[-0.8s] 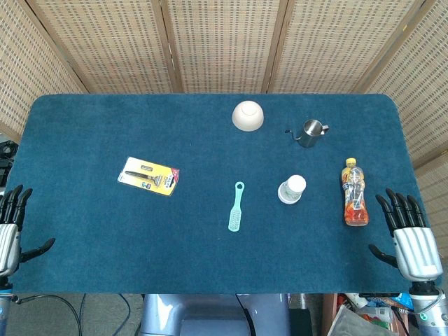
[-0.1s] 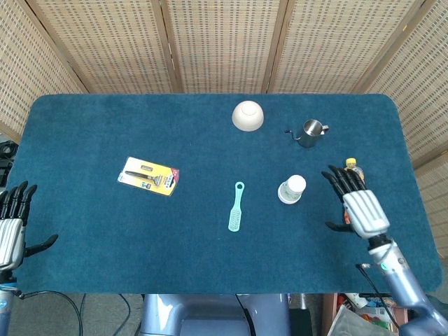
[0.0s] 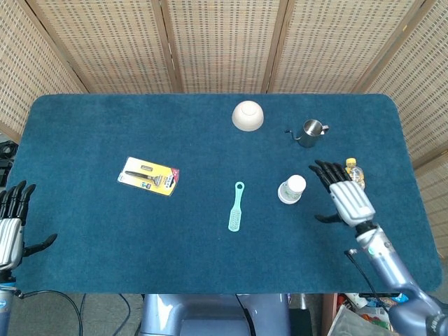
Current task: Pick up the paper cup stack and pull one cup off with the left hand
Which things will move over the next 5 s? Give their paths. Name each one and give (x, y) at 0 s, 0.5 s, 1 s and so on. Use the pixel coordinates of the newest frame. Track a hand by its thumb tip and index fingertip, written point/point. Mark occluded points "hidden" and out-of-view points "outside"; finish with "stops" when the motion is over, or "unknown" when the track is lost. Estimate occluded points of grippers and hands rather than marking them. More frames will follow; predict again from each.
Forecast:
white paper cup stack: (292, 190) (292, 190) (292, 189) (290, 187) (274, 180) (263, 175) (254, 172) (248, 173) stops
single white paper cup: (291, 191) (291, 191) (291, 190) (288, 188) (272, 181) (260, 176) (250, 173) (245, 174) stops
left robot hand: (57, 234)/(35, 185) (55, 234)/(34, 184) (55, 234)/(35, 184) (60, 229)/(42, 179) (92, 188)/(81, 143) (155, 178)/(154, 145) (207, 172)/(215, 148) (229, 178)/(237, 153) (228, 180)/(236, 160) (228, 180)/(236, 164) (228, 180)/(235, 165)
right robot hand: (315, 216)/(309, 167) (296, 207)/(287, 168) (291, 200)/(284, 173) (290, 196)/(286, 174) (274, 188)/(274, 165) (264, 182)/(266, 160) (255, 178)/(258, 157) (249, 180)/(253, 158) stops

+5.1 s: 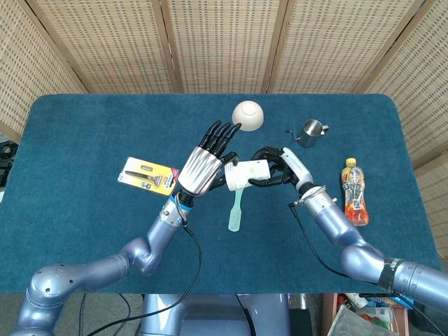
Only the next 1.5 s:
white paper cup stack: (247, 174) (266, 165) (278, 168) (287, 175)
single white paper cup: (244, 175) (205, 166) (171, 160) (149, 174)
left robot hand: (228, 180)/(235, 165) (197, 164)/(200, 154) (168, 154)/(170, 147) (149, 164)/(150, 160)
right robot hand: (249, 181)/(251, 160) (269, 171)/(273, 151) (281, 174)/(286, 154) (289, 182)/(292, 161)

